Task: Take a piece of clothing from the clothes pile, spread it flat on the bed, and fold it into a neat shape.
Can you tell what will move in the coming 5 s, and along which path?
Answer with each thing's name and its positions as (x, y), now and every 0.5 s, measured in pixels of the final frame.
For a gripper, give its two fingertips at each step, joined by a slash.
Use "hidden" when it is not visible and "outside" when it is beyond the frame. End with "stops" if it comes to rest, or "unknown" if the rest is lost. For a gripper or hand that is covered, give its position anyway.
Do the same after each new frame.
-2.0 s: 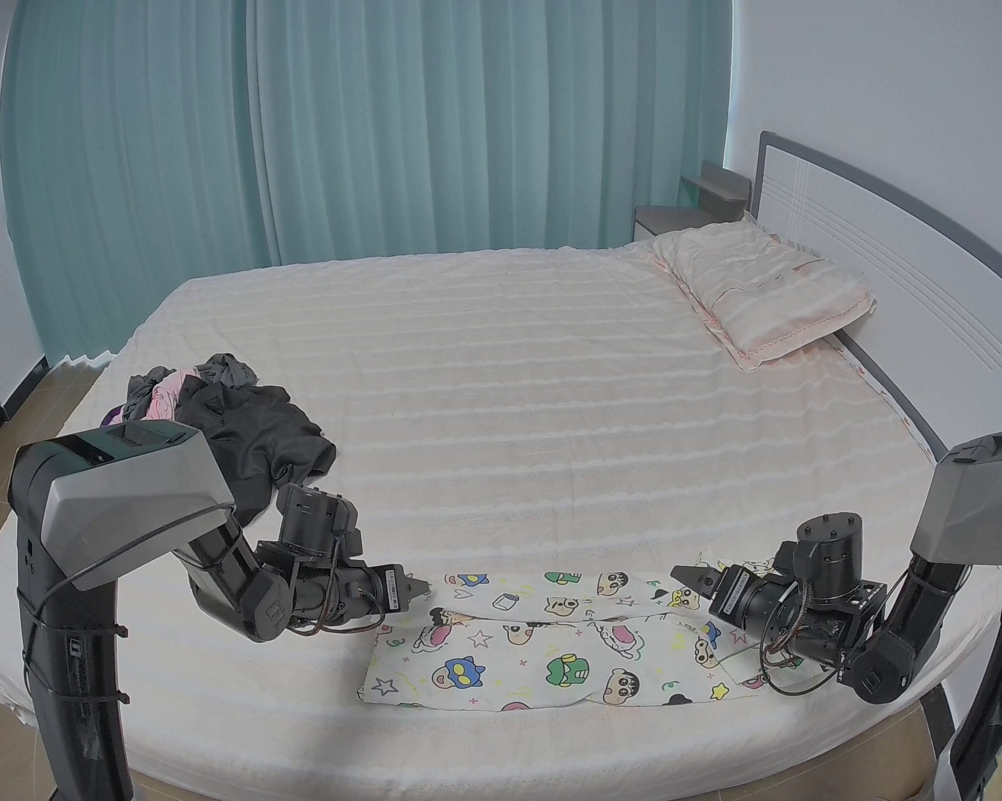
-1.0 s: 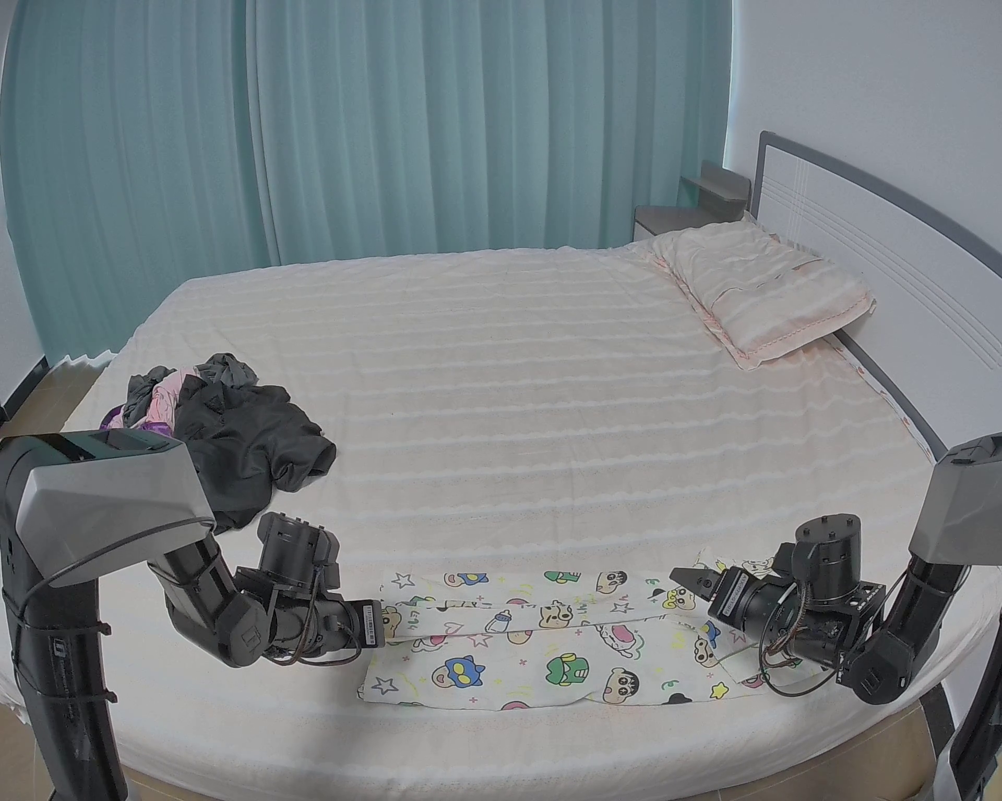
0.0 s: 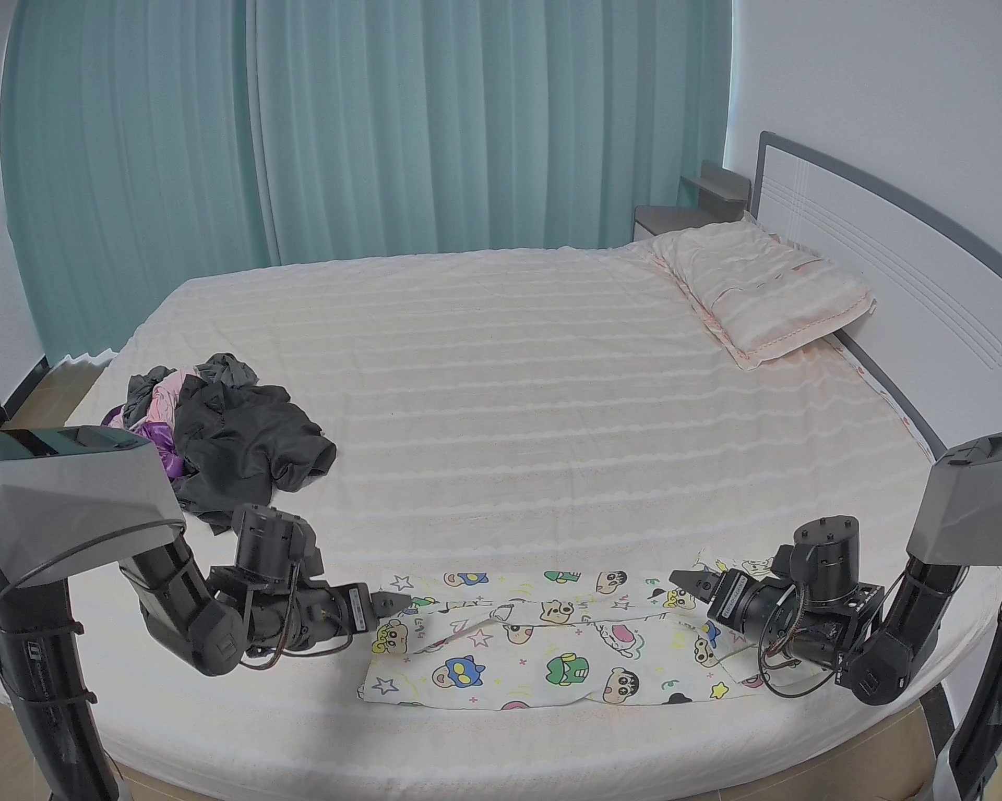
robot's left gripper: (344, 606)/(409, 594) (373, 608)/(438, 597) (387, 619)/(427, 613) (402, 602)/(405, 601) (398, 590)/(401, 590) (396, 591)/(399, 591) (395, 588)/(399, 588) (394, 586)/(397, 586) (393, 585)/(396, 585) (387, 571)/(390, 571) (380, 531)/(383, 531)
robot's right gripper: (675, 576)/(726, 606) (675, 576)/(726, 605) (675, 576)/(726, 605) (675, 576)/(726, 606) (716, 569)/(766, 599) (768, 589)/(819, 611) (751, 584)/(799, 613) (747, 582)/(794, 615) (745, 568)/(789, 607) (773, 583)/(776, 585) (780, 548)/(782, 550)

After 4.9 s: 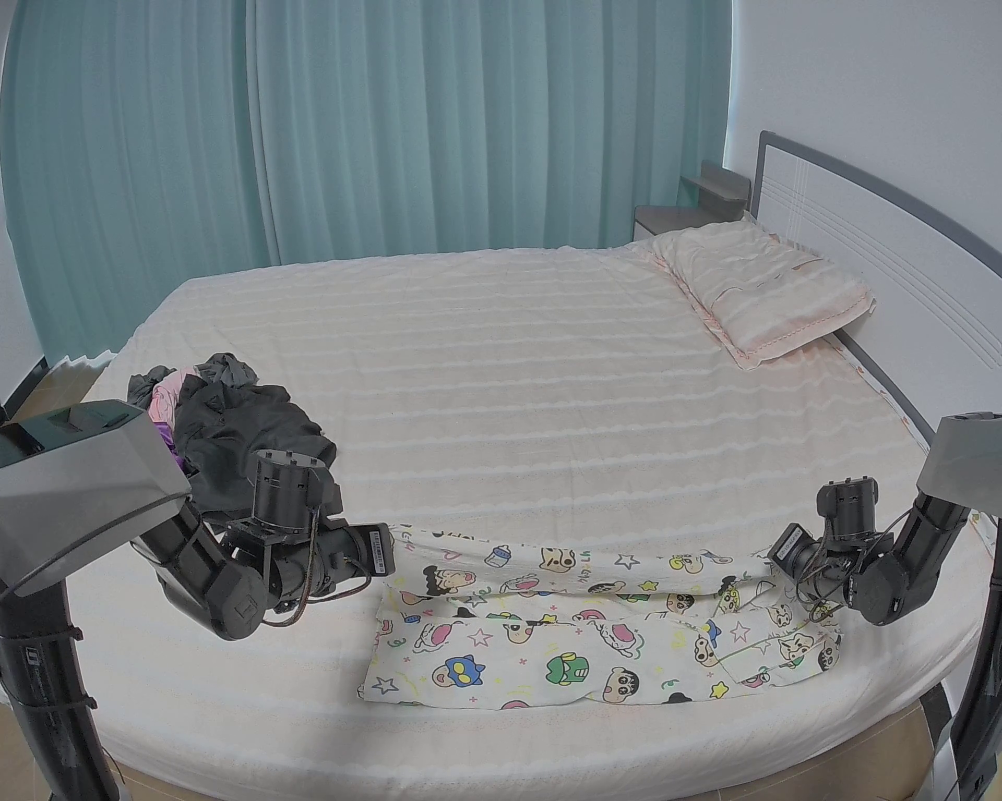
white cartoon-print shirt: (593, 623) (593, 609) (592, 607) (592, 619) (592, 629) (592, 629) (592, 629) (592, 629) (588, 629) (570, 627) (539, 626)
robot's left gripper: (381, 537)/(384, 537) (379, 518)/(383, 517) (376, 492)/(379, 492) (365, 545)/(368, 545) (371, 601)/(374, 601) (332, 622)/(403, 633) (346, 603)/(414, 590) (367, 627)/(435, 626) (390, 627)/(432, 626) (400, 624)/(404, 624) (328, 599)/(332, 598)
robot's right gripper: (780, 557)/(782, 560) (777, 515)/(779, 517) (776, 514)/(778, 517) (778, 541)/(780, 543) (785, 584)/(787, 586) (769, 579)/(817, 612) (788, 555)/(835, 589) (795, 540)/(841, 576) stops

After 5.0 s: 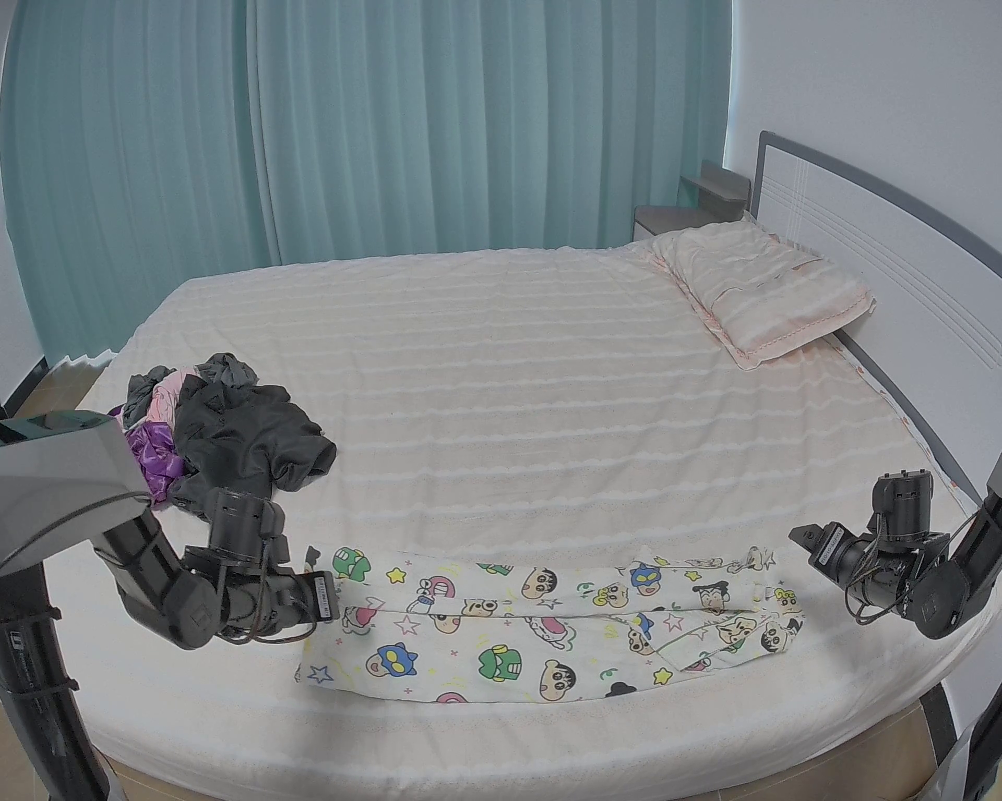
white cartoon-print shirt: (539, 626) (434, 620) (365, 617) (420, 614) (459, 615) (473, 618) (479, 624) (478, 616) (478, 609) (474, 599) (509, 603)
robot's left gripper: (328, 599)/(332, 598) (191, 566)/(194, 565) (142, 526)/(145, 525) (299, 526)/(304, 525) (480, 531)/(486, 529) (519, 537)/(524, 536) (486, 545)/(566, 521) (424, 607)/(500, 575) (369, 639)/(436, 592) (369, 635)/(432, 583) (362, 636)/(423, 584)
robot's right gripper: (794, 535)/(841, 571) (795, 533)/(841, 570) (795, 532)/(841, 569) (795, 531)/(842, 568) (795, 531)/(841, 568) (793, 534)/(840, 570) (792, 538)/(839, 573) (781, 545)/(829, 579) (726, 562)/(778, 594) (671, 571)/(727, 596) (652, 571)/(707, 595)

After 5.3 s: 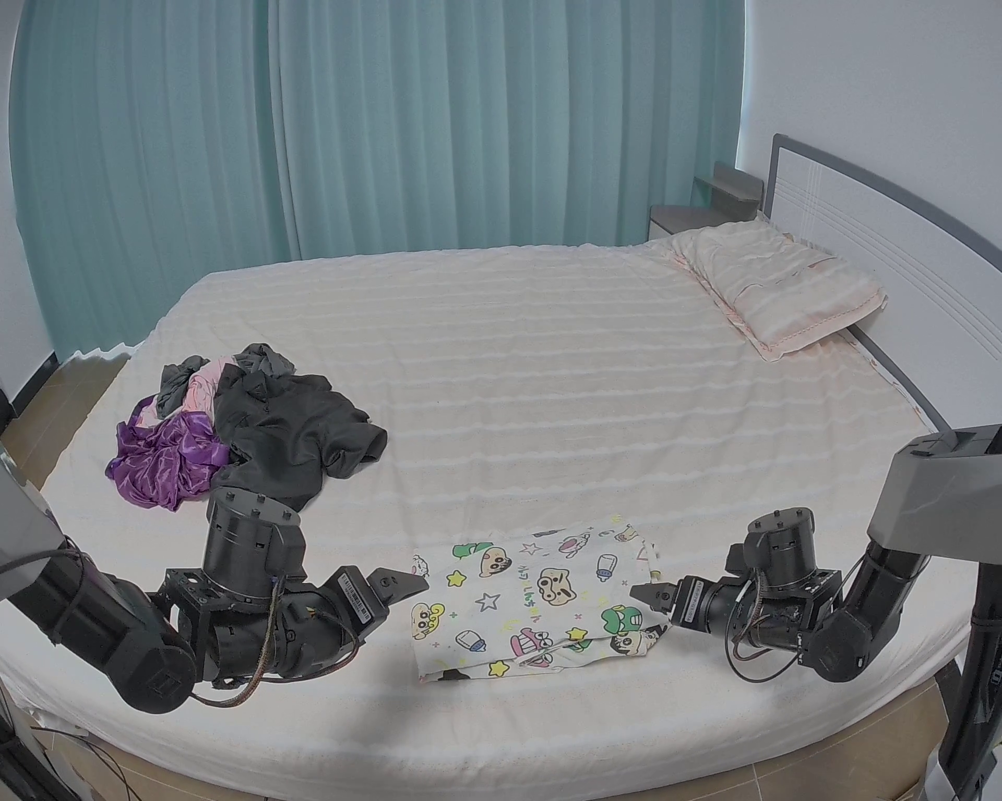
robot's right gripper: (637, 588)/(693, 606) (628, 605)/(686, 616) (628, 613)/(681, 619) (662, 614)/(665, 615) (686, 633)/(689, 633) (677, 638)/(702, 638) (646, 552)/(705, 562) (625, 517)/(674, 539) (616, 526)/(662, 550) (610, 527)/(656, 546) (634, 543)/(637, 543)

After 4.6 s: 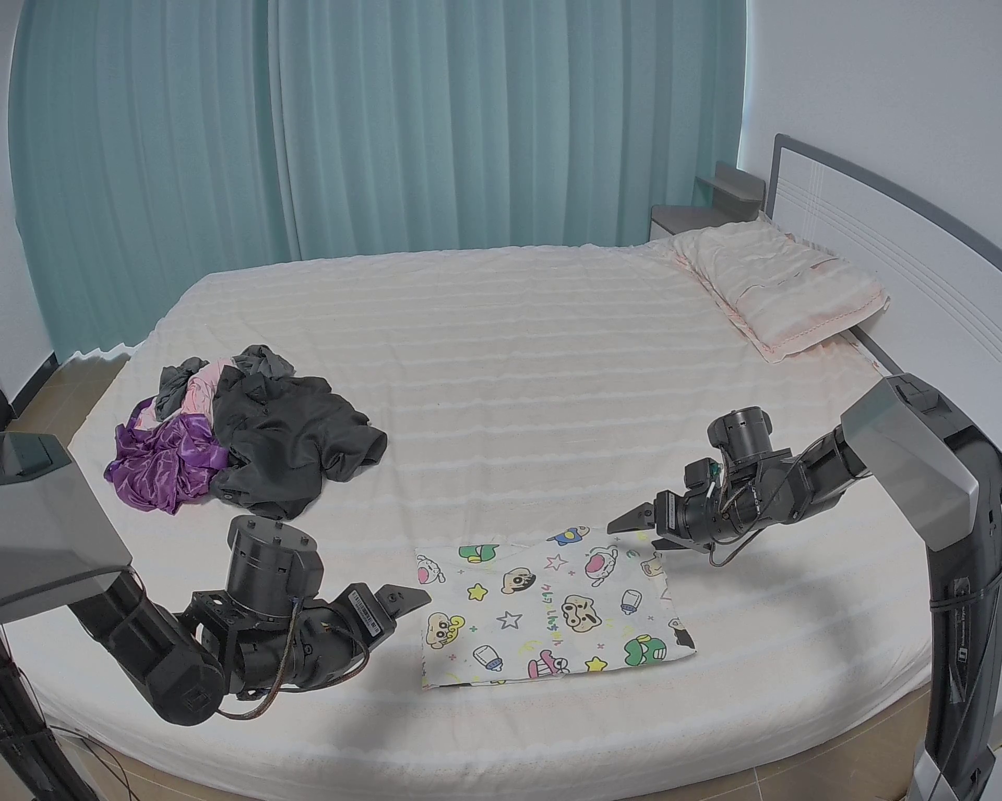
robot's left gripper: (367, 648)/(425, 600) (366, 648)/(424, 600) (365, 648)/(423, 600) (363, 648)/(420, 600) (362, 646)/(418, 598) (358, 640)/(412, 590) (357, 640)/(412, 591) (357, 640)/(411, 591) (360, 640)/(416, 593) (390, 612)/(453, 582) (420, 609)/(485, 590)
robot's right gripper: (611, 529)/(653, 545) (640, 541)/(642, 542) (664, 533)/(666, 534) (628, 517)/(678, 532) (599, 532)/(652, 544) (598, 533)/(654, 546) (627, 532)/(641, 537) (660, 528)/(662, 529) (643, 522)/(686, 541) (643, 565)/(698, 572) (628, 582)/(681, 583)

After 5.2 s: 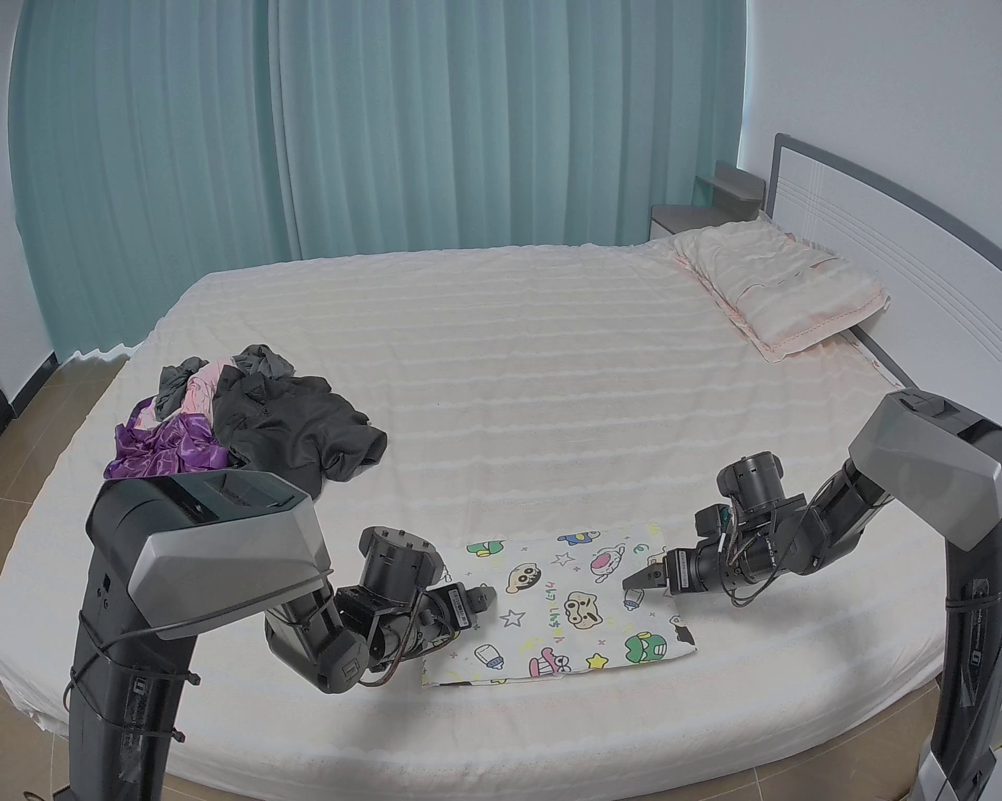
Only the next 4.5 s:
white cartoon-print shirt: (553, 605) (549, 605) (545, 605) (542, 608) (538, 611) (523, 615) (508, 619) (503, 625) stops
robot's left gripper: (423, 611)/(489, 593) (461, 607)/(467, 606) (455, 611)/(462, 609) (451, 610)/(459, 608) (442, 609)/(450, 607) (421, 616)/(428, 614) (405, 616)/(413, 614) (400, 621)/(414, 616) (355, 630)/(417, 599) (323, 632)/(377, 591)
robot's right gripper: (626, 584)/(679, 584) (652, 591)/(655, 591) (654, 591)/(656, 591) (671, 574)/(673, 574) (682, 564)/(684, 564) (682, 562)/(685, 562) (680, 563)/(682, 564) (677, 565)/(684, 566) (603, 600)/(664, 601) (584, 651)/(656, 641)

